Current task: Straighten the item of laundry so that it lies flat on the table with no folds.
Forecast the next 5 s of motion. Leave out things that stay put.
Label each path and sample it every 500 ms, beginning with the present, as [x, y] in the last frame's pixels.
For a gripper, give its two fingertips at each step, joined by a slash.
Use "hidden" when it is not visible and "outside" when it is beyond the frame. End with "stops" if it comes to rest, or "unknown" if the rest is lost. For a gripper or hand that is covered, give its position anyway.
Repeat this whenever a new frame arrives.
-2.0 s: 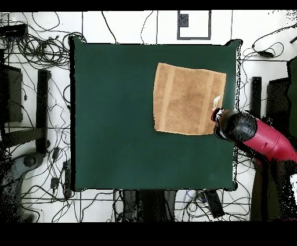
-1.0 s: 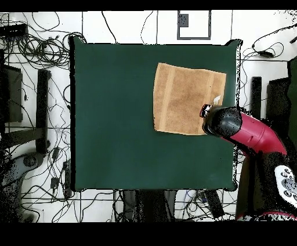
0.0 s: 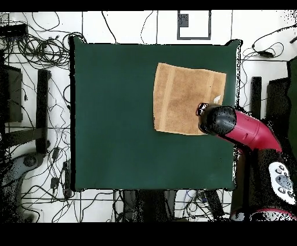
gripper: [206, 109]/[215, 112] [203, 107]/[212, 111] [193, 104]/[202, 107] [180, 99]/[189, 102] [179, 96]/[188, 100] [184, 103]/[193, 107] [187, 109]/[195, 113] [184, 111]/[193, 115] [179, 109]/[187, 113] [176, 109]/[184, 114] [176, 111]/[184, 116]

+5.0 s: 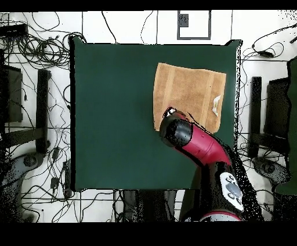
gripper: [176, 111]/[184, 117] [175, 113]/[183, 118] [172, 113]/[178, 119] [170, 114]/[175, 121] [170, 115]/[173, 124] [161, 116]/[164, 124] [162, 122]/[164, 131] [173, 124]/[174, 132] stops

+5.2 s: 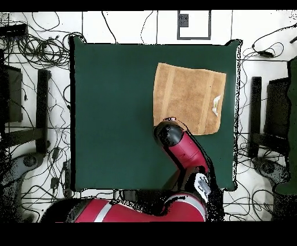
gripper: [174, 124]/[176, 133] [170, 124]/[172, 132] [166, 125]/[168, 133] [165, 126]/[168, 135] [167, 127]/[169, 135] [166, 127]/[168, 135] [164, 127]/[166, 135] [160, 125]/[162, 134] [161, 128]/[161, 128] [162, 128]/[162, 128] [165, 128]/[165, 128]

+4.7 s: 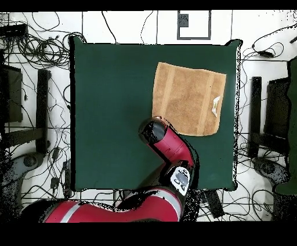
gripper: [163, 128]/[163, 128] [165, 127]/[165, 127] [165, 127]/[165, 127] [163, 123]/[165, 130] [163, 123]/[166, 131] [165, 122]/[168, 131] [166, 121]/[168, 129] [165, 121]/[167, 129] [164, 120]/[166, 129] [162, 120]/[164, 128] [157, 118]/[160, 126]

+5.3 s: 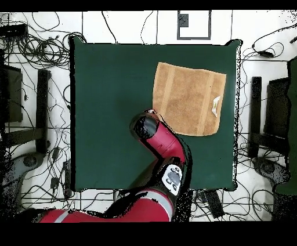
gripper: [155, 116]/[158, 124] [155, 115]/[157, 123] [155, 114]/[157, 123] [158, 114]/[159, 123] [159, 112]/[160, 121] [156, 112]/[158, 121] [158, 112]/[160, 121] [162, 118]/[163, 127] [162, 120]/[163, 128] [161, 120]/[162, 129] [158, 120]/[160, 129]

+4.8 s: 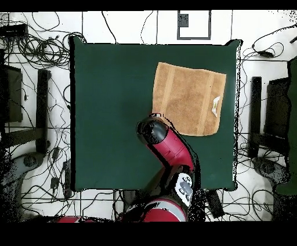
gripper: [159, 120]/[160, 129] [157, 120]/[158, 129] [156, 120]/[157, 129] [158, 120]/[159, 129] [157, 120]/[158, 128] [156, 120]/[157, 129] [156, 122]/[157, 131] [155, 123]/[156, 132] [157, 122]/[157, 131] [157, 122]/[157, 130] [157, 126]/[157, 126]

